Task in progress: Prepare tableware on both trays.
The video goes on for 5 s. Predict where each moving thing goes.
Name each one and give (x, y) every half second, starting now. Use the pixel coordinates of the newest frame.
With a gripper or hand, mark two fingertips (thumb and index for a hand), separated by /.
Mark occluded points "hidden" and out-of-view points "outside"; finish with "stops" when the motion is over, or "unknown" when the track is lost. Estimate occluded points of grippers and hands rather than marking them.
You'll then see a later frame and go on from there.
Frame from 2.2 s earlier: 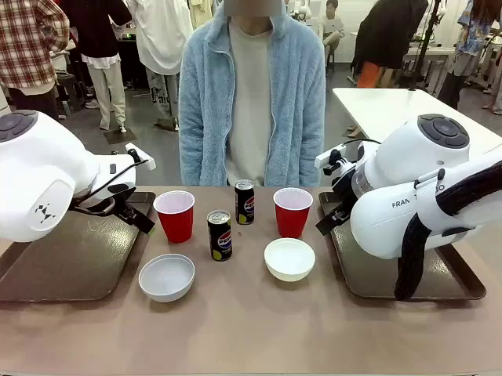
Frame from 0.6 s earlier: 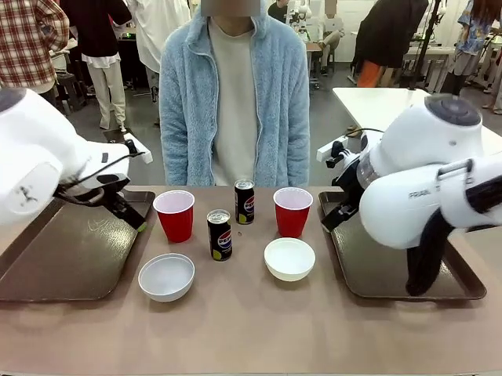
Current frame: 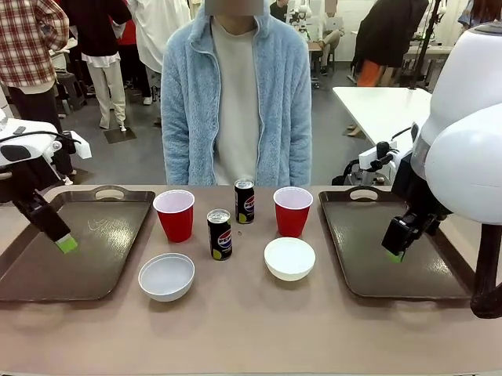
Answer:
red plastic cup: (293, 212) (293, 212) (293, 212) (293, 212) (293, 212) (293, 212) (293, 212) (293, 212) (293, 212) (320, 183) (372, 190)
hand on the right: outside outside outside outside outside outside (282, 179)/(300, 187) (283, 196)/(318, 210) (278, 203)/(311, 211) (301, 173)/(338, 175) (351, 182)/(390, 187)
robot's left gripper: (72, 250)/(53, 230) (81, 241)/(63, 230) (28, 194)/(33, 211) outside outside outside outside outside outside (72, 216)/(47, 208) (130, 247)/(97, 234)
robot's right gripper: (425, 234)/(393, 258) (413, 234)/(384, 249) (457, 228)/(451, 212) (481, 232)/(480, 204) (492, 232)/(490, 204) stops

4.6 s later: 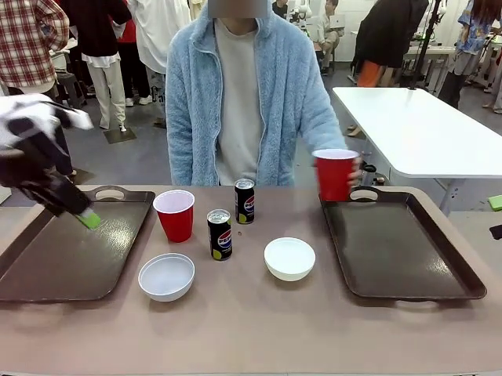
red plastic cup: (335, 175) (381, 194) (400, 201) stops
red plastic cup: (175, 215) (175, 215) (175, 215) (175, 215) (175, 215) (175, 215) (175, 215) (175, 215) (175, 216) (168, 207) (126, 200)
light grey bowl: (166, 277) (166, 277) (166, 277) (166, 277) (166, 277) (166, 276) (172, 269) (159, 232) (103, 209) (70, 199) (39, 228)
hand on the left: outside outside outside outside outside outside outside (190, 172)/(187, 177) (189, 192)/(168, 202) (183, 195)/(150, 209) (144, 193)/(110, 202)
hand on the right: (315, 163)/(355, 164) (360, 187)/(398, 193) (336, 188)/(364, 193) outside outside outside outside outside outside outside outside
robot's left gripper: (91, 224)/(63, 213) (134, 249)/(101, 236) (137, 248)/(106, 236) (164, 271)/(133, 257) (160, 269)/(148, 264) (156, 267)/(154, 266) (154, 263)/(152, 263) (139, 234)/(137, 234) (85, 207)/(84, 207) (46, 194)/(45, 194) (42, 217)/(41, 217)

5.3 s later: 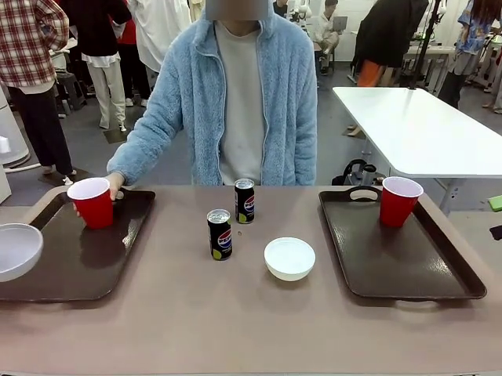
light grey bowl: (9, 252) (4, 258) (44, 248) (86, 244) (95, 243) (94, 246) stops
black Pepsi can: (245, 201) (245, 201) (245, 201) (245, 201) (245, 201) (245, 201) (245, 201) (245, 201) (245, 201) (245, 201) (243, 179)
hand on the left: (112, 198)/(75, 204) (122, 188)/(73, 183) (135, 181)/(125, 179) outside outside outside outside outside outside outside outside
hand on the right: outside outside outside outside outside outside outside outside (237, 177)/(249, 192) (233, 185)/(243, 196) (231, 171)/(236, 176)
robot's left gripper: outside outside (24, 240)/(23, 239) (72, 241)/(71, 241) (77, 238)/(76, 238) (90, 241)/(59, 238) (83, 235)/(58, 232) (83, 223)/(49, 218) (81, 221)/(44, 215) (79, 204)/(51, 207) (30, 161)/(19, 188)
robot's right gripper: (493, 234)/(490, 206) (493, 235)/(491, 206) (494, 235)/(491, 206) (494, 235)/(491, 206) (494, 235)/(491, 206) (494, 235)/(491, 206) (494, 235)/(491, 206) (494, 235)/(491, 206) (494, 235)/(491, 206) (498, 231)/(493, 205) (477, 221)/(451, 205)

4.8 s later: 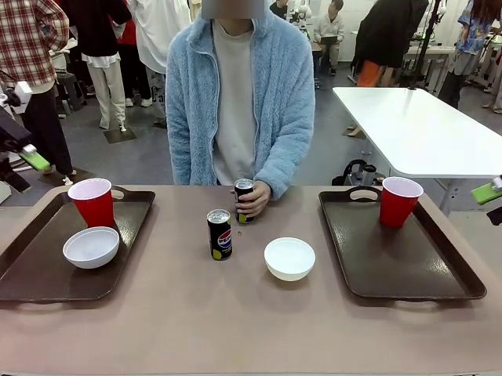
black Pepsi can: (245, 201) (239, 146) (243, 94) (266, 115) (351, 190) (382, 222) stops
hand on the left: outside outside outside outside outside outside outside outside outside (177, 183)/(170, 189) (209, 199)/(189, 210)
hand on the right: (231, 192)/(239, 198) (231, 139)/(232, 143) (248, 86)/(232, 90) (259, 105)/(261, 108) (341, 183)/(362, 180) (363, 216)/(400, 214) (316, 196)/(337, 199) outside outside outside outside
robot's left gripper: (46, 171)/(30, 191) (11, 151)/(6, 183) outside outside outside stops
robot's right gripper: (491, 220)/(475, 198) (434, 224)/(396, 213) (389, 237)/(348, 229) (383, 236)/(343, 228) (443, 242)/(399, 240) outside/(465, 255) (494, 252)/(449, 250) (402, 244)/(359, 242) (373, 234)/(332, 230) (364, 237)/(322, 235) (332, 239)/(293, 241)

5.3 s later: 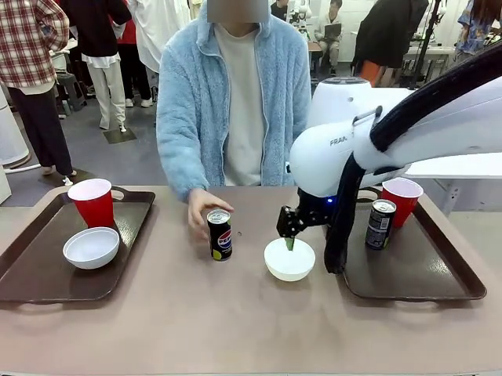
white bowl: (289, 259) (289, 259) (289, 259) (289, 259) (289, 259) (289, 259) (289, 251) (314, 238) (347, 228) (392, 230) (381, 247)
black Pepsi can: (220, 235) (220, 179) (218, 119) (198, 118) (137, 175) (131, 192) stops
hand on the left: (233, 210)/(203, 226) (234, 168)/(220, 181) (228, 116)/(231, 128) (206, 117)/(208, 125) (151, 168)/(126, 168) (147, 186)/(117, 188) (158, 186)/(147, 184) outside outside outside outside
robot's right gripper: (327, 243)/(289, 246) (395, 269)/(355, 278) (388, 268)/(349, 276) (344, 243)/(304, 243) (331, 238)/(296, 238) (321, 250)/(299, 250) (311, 249)/(308, 249) (310, 243)/(309, 243) (376, 226)/(375, 226) (417, 223)/(415, 223) (400, 245)/(399, 245)

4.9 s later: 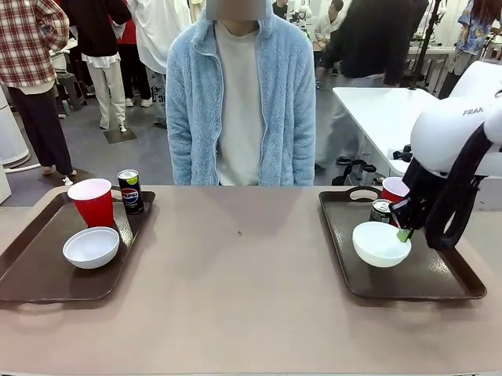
white bowl: (381, 244) (379, 259) (378, 266) stops
robot's right gripper: (403, 240)/(401, 241) (401, 257)/(393, 257) (409, 248)/(388, 249) (436, 225)/(396, 227) (442, 213)/(397, 213) (442, 215)/(397, 216) (445, 207)/(405, 196) outside/(499, 121) outside outside outside

